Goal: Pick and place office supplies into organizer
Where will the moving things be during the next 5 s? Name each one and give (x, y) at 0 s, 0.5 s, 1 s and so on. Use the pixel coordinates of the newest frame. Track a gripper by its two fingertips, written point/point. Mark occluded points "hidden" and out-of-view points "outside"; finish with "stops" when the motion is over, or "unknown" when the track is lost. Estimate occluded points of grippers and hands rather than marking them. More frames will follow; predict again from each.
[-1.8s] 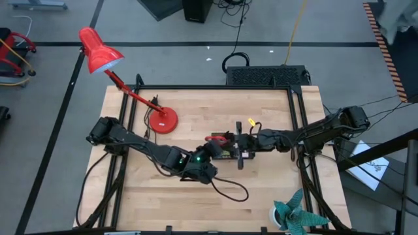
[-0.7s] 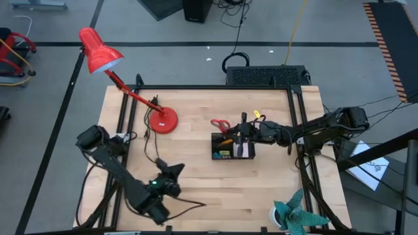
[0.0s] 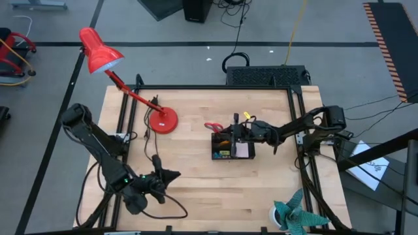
red-handled scissors: (219, 130) (218, 130) (218, 138) (219, 135) (219, 134) (219, 134) (222, 137) stops
robot's left gripper: (181, 173)/(181, 173) (182, 172)/(182, 172) (182, 168)/(182, 169) (182, 168)/(182, 169) (182, 169)/(182, 169) (182, 171)/(182, 172) (183, 171)/(183, 172) (184, 167)/(184, 168) (185, 170)/(185, 171) (188, 166)/(188, 168) (193, 184)/(193, 186)
robot's right gripper: (215, 133)/(215, 132) (216, 134)/(216, 133) (216, 142)/(216, 141) (217, 138)/(218, 137) (217, 138)/(218, 136) (217, 140)/(218, 135) (219, 141)/(220, 136) (219, 142)/(221, 137) (224, 143)/(226, 138) (229, 150)/(231, 141) (231, 151)/(231, 144)

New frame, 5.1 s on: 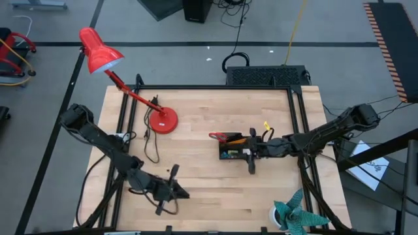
robot's left gripper: (192, 195)/(191, 196) (190, 190)/(190, 192) (193, 186)/(193, 187) (211, 152)/(211, 152) (170, 113)/(170, 113) (175, 113)/(175, 113) (168, 101)/(168, 101) (160, 107)/(160, 107) (166, 122)/(166, 122) (161, 127)/(161, 127) (162, 127)/(162, 127)
robot's right gripper: (231, 153)/(232, 147) (232, 157)/(232, 157) (233, 162)/(233, 162) (238, 152)/(238, 152) (256, 139)/(256, 139) (254, 135)/(254, 135) (255, 122)/(255, 122) (255, 125)/(255, 125) (255, 127)/(255, 127) (259, 131)/(259, 131) (260, 132)/(260, 132)

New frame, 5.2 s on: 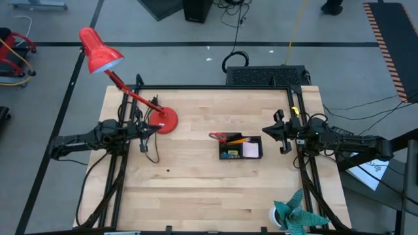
robot's right gripper: (261, 131)/(261, 131) (259, 133)/(259, 133) (261, 120)/(261, 120) stops

